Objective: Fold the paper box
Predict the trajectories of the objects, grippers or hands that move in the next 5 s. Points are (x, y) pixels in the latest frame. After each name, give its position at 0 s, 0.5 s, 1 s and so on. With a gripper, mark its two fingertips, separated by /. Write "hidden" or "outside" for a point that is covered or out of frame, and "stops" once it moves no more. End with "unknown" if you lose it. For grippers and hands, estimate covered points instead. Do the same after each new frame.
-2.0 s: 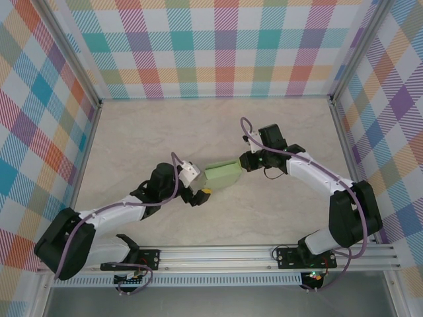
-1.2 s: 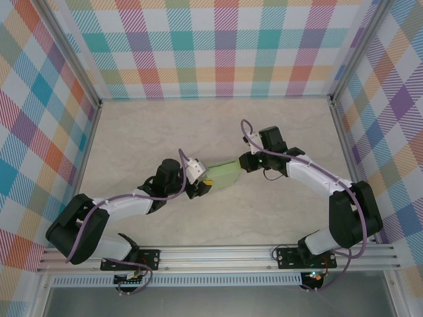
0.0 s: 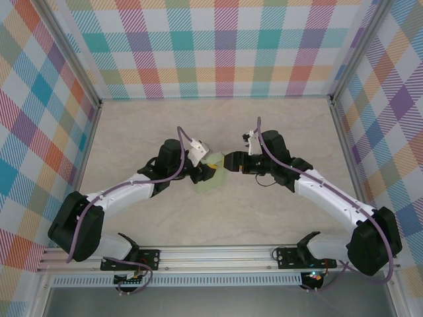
robot's right gripper: (223, 162)/(232, 163) (236, 151)/(242, 159) (232, 149)/(234, 156) (230, 151)/(232, 157) (228, 155)/(229, 158) (228, 155)/(229, 156) (229, 155)/(229, 155) (231, 155)/(231, 155) (229, 155)/(229, 155) (227, 155)/(227, 155) (226, 158)/(230, 162)

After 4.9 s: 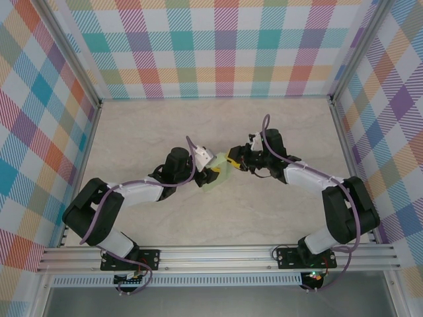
light green paper box: (216, 172) (216, 172) (217, 172) (218, 172) (219, 173) (221, 174) (221, 175) (221, 166) (221, 153) (223, 151) (224, 149)
robot's left gripper: (214, 163)/(219, 170) (215, 162)/(220, 170) (217, 163)/(222, 171) (217, 163)/(223, 170) (219, 162)/(224, 169) (222, 165)/(227, 172) (222, 165)/(227, 172) (218, 155)/(223, 162) (218, 142)/(223, 147) (218, 137)/(224, 142) (218, 137)/(224, 141)
robot's right gripper: (225, 157)/(228, 160) (232, 156)/(243, 157) (234, 170)/(242, 154) (225, 169)/(228, 155) (225, 168)/(232, 156) (231, 175)/(237, 161) (232, 174)/(236, 163) (239, 174)/(244, 161) (242, 175)/(249, 162) (236, 170)/(243, 157) (233, 169)/(240, 156)

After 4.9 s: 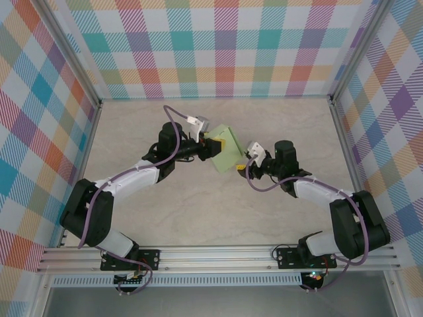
light green paper box: (225, 149) (223, 149) (226, 151) (226, 157) (225, 161) (226, 162) (228, 161) (227, 160) (223, 152) (219, 146) (217, 148)
robot's left gripper: (219, 138)/(224, 142) (219, 137)/(225, 140) (221, 140)/(228, 143) (225, 150)/(231, 157) (226, 151)/(232, 158) (227, 152)/(232, 158) (232, 150)/(233, 160) (233, 152)/(234, 164) (215, 135)/(226, 157) (143, 135)/(168, 137) (137, 141)/(162, 141)
robot's right gripper: (236, 166)/(244, 153) (230, 170)/(238, 157) (234, 171)/(242, 159) (235, 162)/(242, 146) (230, 164)/(237, 148) (232, 166)/(239, 150) (240, 167)/(246, 146) (233, 165)/(234, 155) (233, 158)/(236, 149) (221, 145)/(225, 136) (215, 164)/(226, 143)

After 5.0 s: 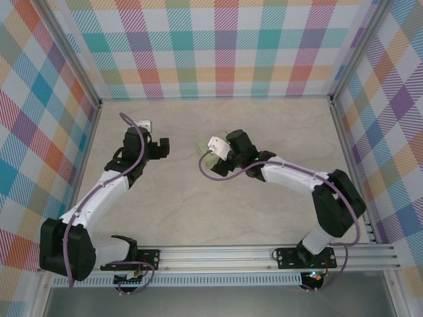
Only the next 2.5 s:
robot's left gripper: (138, 141)/(162, 141) (141, 140)/(165, 140) (143, 146)/(165, 147) (143, 142)/(165, 142) (133, 155)/(155, 155) (137, 160)/(158, 159)
robot's right gripper: (214, 164)/(225, 143) (254, 131)/(276, 117) (285, 158)/(309, 159) (281, 153)/(304, 154) stops

